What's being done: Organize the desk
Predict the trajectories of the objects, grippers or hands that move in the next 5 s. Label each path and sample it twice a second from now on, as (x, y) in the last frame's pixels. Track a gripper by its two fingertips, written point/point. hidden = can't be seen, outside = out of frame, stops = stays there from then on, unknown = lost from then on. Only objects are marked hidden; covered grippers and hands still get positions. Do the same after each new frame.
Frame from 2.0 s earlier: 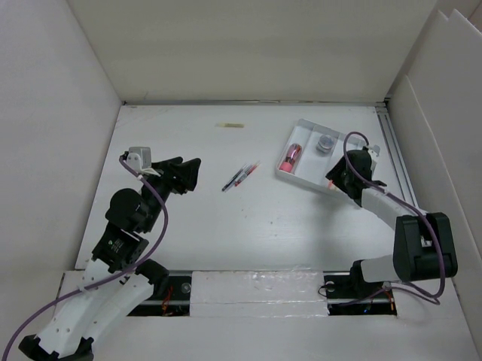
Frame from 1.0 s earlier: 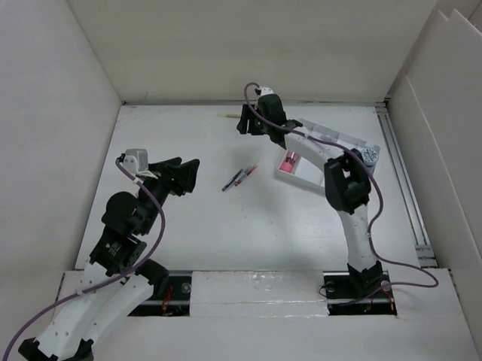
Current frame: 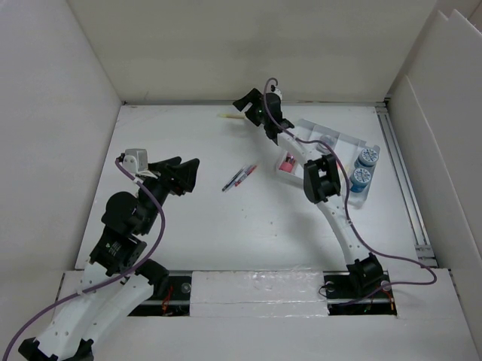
yellow highlighter: (231, 116) (231, 116) (231, 115) (229, 119) (228, 126) (228, 130) (228, 138) (230, 148) (231, 159) stops
robot's right gripper: (234, 104)/(245, 114) (237, 98)/(244, 110) (238, 97)/(244, 109) (233, 114)/(242, 126) (230, 126)/(239, 131) (233, 111)/(233, 111) (230, 129)/(230, 129) (233, 136)/(235, 137) (235, 137)/(250, 132) (229, 170)/(242, 157) (226, 167)/(237, 154)

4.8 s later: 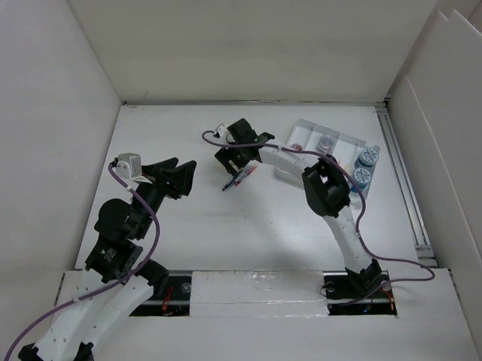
yellow highlighter: (230, 165) (236, 156) hidden hidden (270, 123) hidden hidden hidden hidden hidden (307, 102)
robot's right gripper: (229, 172)/(241, 158) (230, 162)/(238, 154) (244, 146)/(244, 146) (239, 149)/(249, 144) (290, 108)/(292, 109) (281, 115)/(287, 117) (268, 122)/(281, 125) (289, 114)/(303, 119) (288, 117)/(290, 118) (291, 109)/(292, 109) (233, 165)/(245, 163)

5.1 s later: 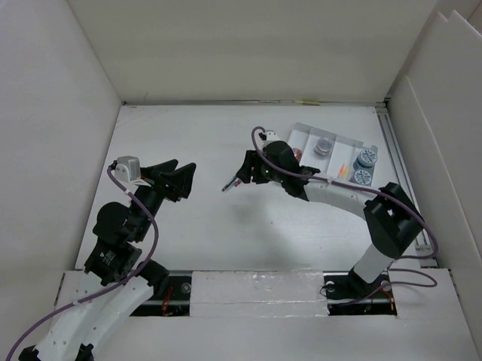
robot's right gripper: (237, 173)/(250, 172) (240, 174)/(252, 174) (247, 177)/(252, 177) (244, 176)/(253, 177) (245, 176)/(252, 177) (243, 176)/(251, 177) (243, 177)/(249, 177) (253, 186)/(260, 186) (245, 175)/(248, 175) (247, 175)/(250, 176) (248, 175)/(254, 176)

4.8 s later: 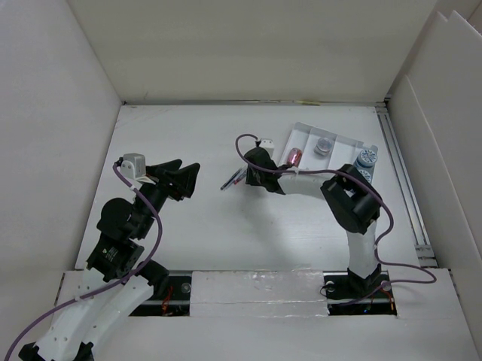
red pen: (246, 172) (247, 170) (249, 170) (251, 173) (261, 168) (332, 168) stops
robot's right gripper: (249, 177)/(254, 177) (244, 170)/(250, 170) (246, 172)/(251, 172) (250, 175)/(255, 175) (260, 172)/(260, 172) (331, 168)/(331, 168) (343, 176)/(344, 176) (328, 168)/(334, 172) (240, 177)/(246, 176) (232, 177)/(241, 176) (232, 175)/(240, 175)

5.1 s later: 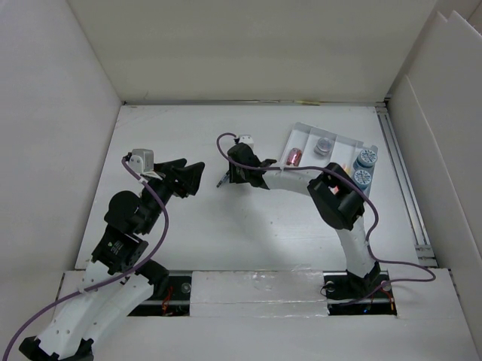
blue pen: (231, 172) (231, 172) (231, 172) (231, 172) (231, 172) (231, 172) (232, 173) (234, 173) (239, 177) (241, 181) (225, 170)
robot's right gripper: (232, 176)/(239, 175) (229, 173)/(237, 172) (229, 172)/(237, 171) (235, 173)/(243, 172) (239, 169)/(245, 169) (243, 153)/(253, 154) (242, 158)/(251, 158) (240, 162)/(249, 162) (247, 168)/(256, 168) (243, 169)/(257, 169) (247, 197)/(264, 197)

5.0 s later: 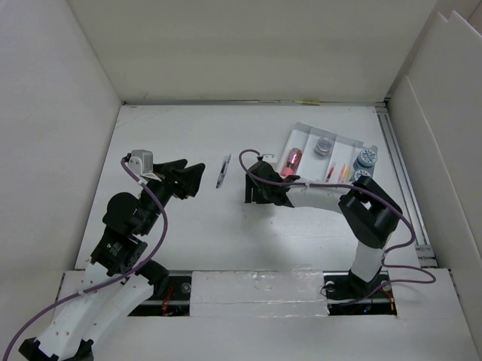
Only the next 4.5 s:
blue pen: (225, 170) (223, 170) (223, 170) (223, 170) (223, 170) (223, 170) (223, 170) (223, 170) (232, 171) (239, 172)
robot's right gripper: (248, 197)/(264, 197) (235, 176)/(246, 175) (225, 164)/(232, 163) (226, 165)/(231, 164) (234, 169)/(239, 168) (230, 164)/(240, 163) (222, 166)/(231, 165) (222, 166)/(230, 165) (227, 168)/(235, 168) (238, 174)/(245, 173)

